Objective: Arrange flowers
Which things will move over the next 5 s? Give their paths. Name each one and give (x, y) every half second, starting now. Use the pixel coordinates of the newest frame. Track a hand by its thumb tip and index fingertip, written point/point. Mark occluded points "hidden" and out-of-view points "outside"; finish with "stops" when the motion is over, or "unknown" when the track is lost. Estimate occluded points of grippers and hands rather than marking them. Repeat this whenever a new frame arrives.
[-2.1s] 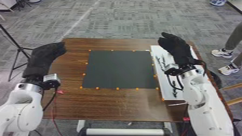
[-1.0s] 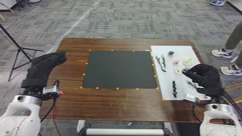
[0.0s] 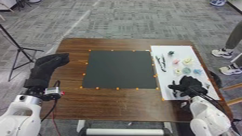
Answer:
narrow dark green sprig: (174, 89) (174, 89) (173, 90) (166, 79) (139, 72) (119, 73) (111, 73) (106, 73) (104, 77) stops
left hand: (69, 61)/(69, 54) (69, 61)/(69, 54) (69, 61)/(69, 54) (57, 63)/(58, 56) (47, 60)/(48, 54) (57, 65)/(58, 59) (67, 65)/(67, 59) (72, 64)/(73, 58) stops
right hand: (168, 87)/(180, 81) (170, 89)/(177, 83) (169, 90)/(173, 86) (162, 77)/(165, 73) (135, 71)/(138, 68) (115, 72)/(118, 68) (107, 71)/(110, 67) (103, 70)/(105, 66) (99, 73)/(102, 68) (96, 72)/(101, 67) (94, 70)/(100, 66)

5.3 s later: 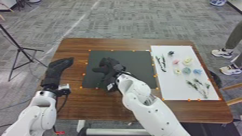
branched leafy green sprig: (199, 88) (199, 88) (199, 88) (199, 88) (199, 88) (199, 88) (199, 88) (200, 88) (201, 87) (190, 75) (166, 71)
left hand: (73, 63)/(74, 57) (72, 64)/(74, 58) (72, 64)/(73, 59) (74, 64)/(75, 58) (71, 63)/(72, 58) (64, 65)/(65, 59) (61, 68)/(62, 62) stops
right hand: (92, 70)/(100, 65) (95, 72)/(100, 67) (97, 75)/(101, 69) (93, 74)/(97, 68) (95, 68)/(99, 61) (160, 48)/(168, 38) (193, 70)/(204, 64) (199, 82)/(208, 78) (202, 89)/(207, 84) (192, 76)/(196, 72) (168, 73)/(172, 68)

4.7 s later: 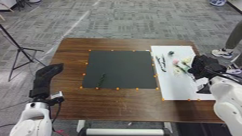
branched leafy green sprig: (186, 71) (153, 72) (136, 69) (122, 67) (118, 70) (114, 72) (114, 75) stops
left hand: (63, 69)/(63, 63) (61, 68)/(62, 62) (64, 68)/(65, 62) (67, 68)/(68, 62) (69, 68)/(70, 63) (71, 69)/(71, 63) stops
right hand: (188, 71)/(192, 66) (154, 74)/(158, 69) (137, 71)/(141, 66) (122, 68)/(125, 64) (118, 70)/(121, 65) (114, 71)/(117, 67) (113, 70)/(119, 64) (114, 67)/(122, 60) (107, 62)/(110, 57) (104, 68)/(103, 64) (105, 73)/(104, 69)

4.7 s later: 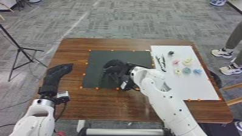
left hand: (72, 70)/(73, 64) (71, 70)/(72, 64) (72, 70)/(73, 64) (72, 70)/(73, 64) (72, 70)/(72, 64) (71, 68)/(72, 62) (72, 67)/(72, 61) (72, 67)/(73, 61) (66, 72)/(67, 66) (67, 73)/(68, 67) (69, 73)/(70, 67)
right hand: (104, 72)/(104, 67) (105, 74)/(105, 70) (106, 73)/(105, 69) (101, 69)/(100, 66) (96, 70)/(94, 66) (94, 75)/(94, 71) (94, 77)/(94, 72) (92, 76)/(92, 71) (92, 76)/(91, 71) (95, 77)/(95, 72) (94, 78)/(94, 73)

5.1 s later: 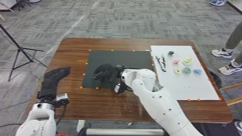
left hand: (70, 73)/(70, 67) (70, 72)/(71, 66) (67, 74)/(68, 67) (64, 76)/(64, 70) (64, 76)/(64, 70) (65, 76)/(65, 70) (65, 75)/(66, 69) (66, 75)/(67, 69) (67, 74)/(68, 68) (68, 76)/(68, 70) (69, 76)/(69, 70)
right hand: (93, 78)/(94, 73) (93, 76)/(93, 71) (114, 61)/(114, 52) (160, 62)/(164, 51) (174, 67)/(181, 61) (164, 67)/(170, 61) (161, 64)/(168, 57) (159, 64)/(166, 57) (160, 65)/(163, 60) (157, 63)/(161, 59) (160, 48)/(164, 43)

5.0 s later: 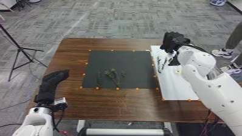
left hand: (69, 76)/(69, 70) (69, 76)/(70, 70) (70, 76)/(70, 70) (71, 77)/(72, 71) (72, 78)/(72, 72) (72, 79)/(73, 72) (73, 79)/(73, 73) (73, 79)/(74, 73) (74, 79)/(74, 73) stops
right hand: (160, 48)/(164, 43) (159, 57)/(166, 51) (161, 62)/(167, 56) (161, 61)/(165, 57) (161, 56)/(165, 52) (160, 51)/(165, 47) (160, 52)/(166, 48) (160, 55)/(166, 51) (160, 57)/(167, 53) (163, 59)/(169, 55) (161, 61)/(165, 57)

